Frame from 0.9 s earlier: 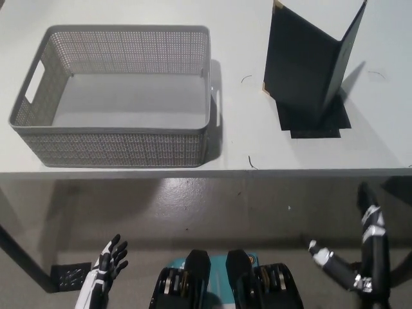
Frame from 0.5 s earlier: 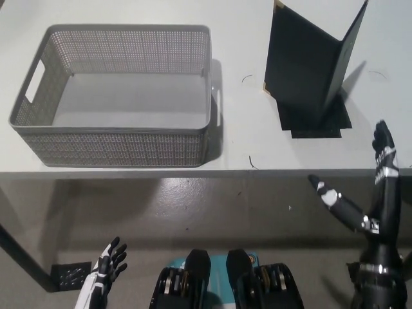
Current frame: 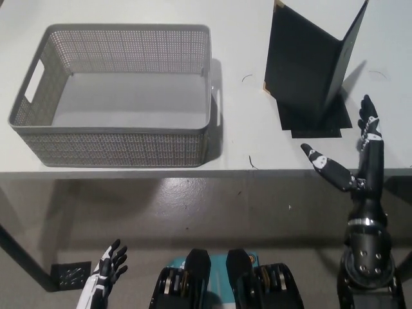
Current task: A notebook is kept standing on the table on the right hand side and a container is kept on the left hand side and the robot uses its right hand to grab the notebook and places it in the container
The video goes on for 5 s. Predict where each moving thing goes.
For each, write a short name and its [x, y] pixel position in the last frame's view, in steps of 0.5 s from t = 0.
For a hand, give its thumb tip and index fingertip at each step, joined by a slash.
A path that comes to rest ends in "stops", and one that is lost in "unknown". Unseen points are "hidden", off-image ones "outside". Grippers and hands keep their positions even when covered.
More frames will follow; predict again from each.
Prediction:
black notebook: [315, 63] [315, 63] [315, 63] [315, 63] [314, 63] [319, 60] [358, 49] [352, 39] [319, 9] [201, 0] [168, 42]
left robot hand: [107, 259]/[119, 239] [106, 267]/[118, 248] [106, 271]/[118, 252] [106, 276]/[117, 256] [106, 280]/[117, 260] [107, 286]/[118, 267] [109, 288]/[122, 268] [109, 294]/[121, 273] [108, 297]/[120, 276] [117, 299]/[131, 278] [128, 301]/[142, 279]
right robot hand: [302, 145]/[366, 95] [298, 140]/[355, 107] [313, 131]/[369, 100] [321, 108]/[379, 71] [307, 93]/[360, 59] [301, 85]/[349, 64] [353, 42]/[393, 42] [356, 26]/[395, 31] [345, 0]/[384, 0] outside [170, 5]/[211, 2]

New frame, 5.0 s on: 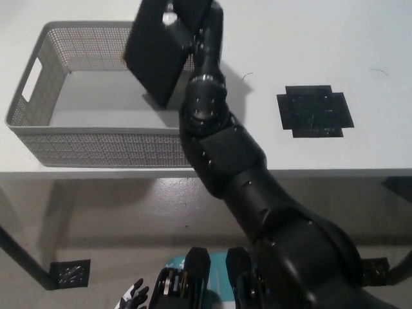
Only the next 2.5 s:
black notebook: [168, 42] [160, 60] [154, 85] [152, 106] stops
left robot hand: [128, 301]/[142, 279] [136, 296]/[149, 275] [142, 291]/[155, 271] stops
right robot hand: [170, 5]/[211, 2] [146, 19]/[184, 1] [121, 20]/[167, 0] [120, 0]/[183, 0] [241, 0]/[290, 0] [304, 102]/[357, 19]

